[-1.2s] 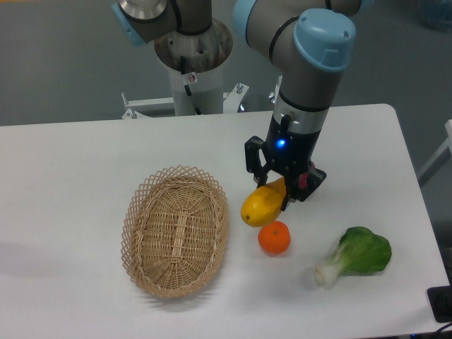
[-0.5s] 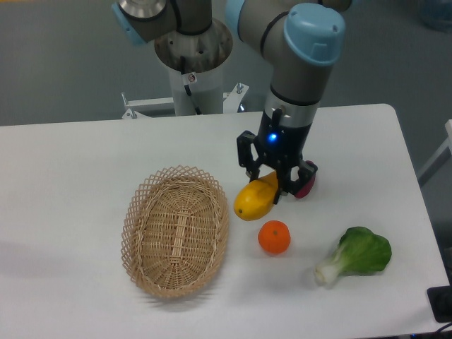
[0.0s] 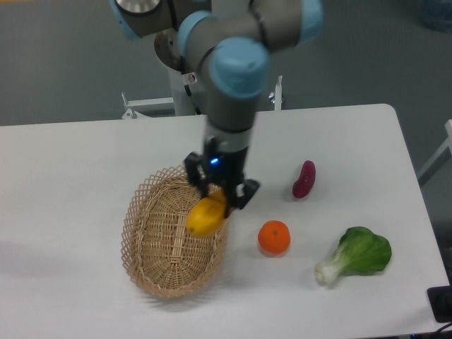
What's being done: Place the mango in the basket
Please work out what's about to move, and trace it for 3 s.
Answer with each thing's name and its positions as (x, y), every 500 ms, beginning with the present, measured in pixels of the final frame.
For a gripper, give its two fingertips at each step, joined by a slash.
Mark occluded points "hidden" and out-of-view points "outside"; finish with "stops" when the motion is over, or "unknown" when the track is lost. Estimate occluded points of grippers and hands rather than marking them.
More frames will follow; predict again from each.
yellow mango: (209, 213) (181, 227) (165, 234) stops
gripper: (227, 212)/(207, 202) (183, 232)/(165, 222) (181, 236)/(166, 226) (180, 235)/(165, 225) (186, 239)/(157, 218) (206, 247)/(173, 228) (283, 229)/(242, 207)

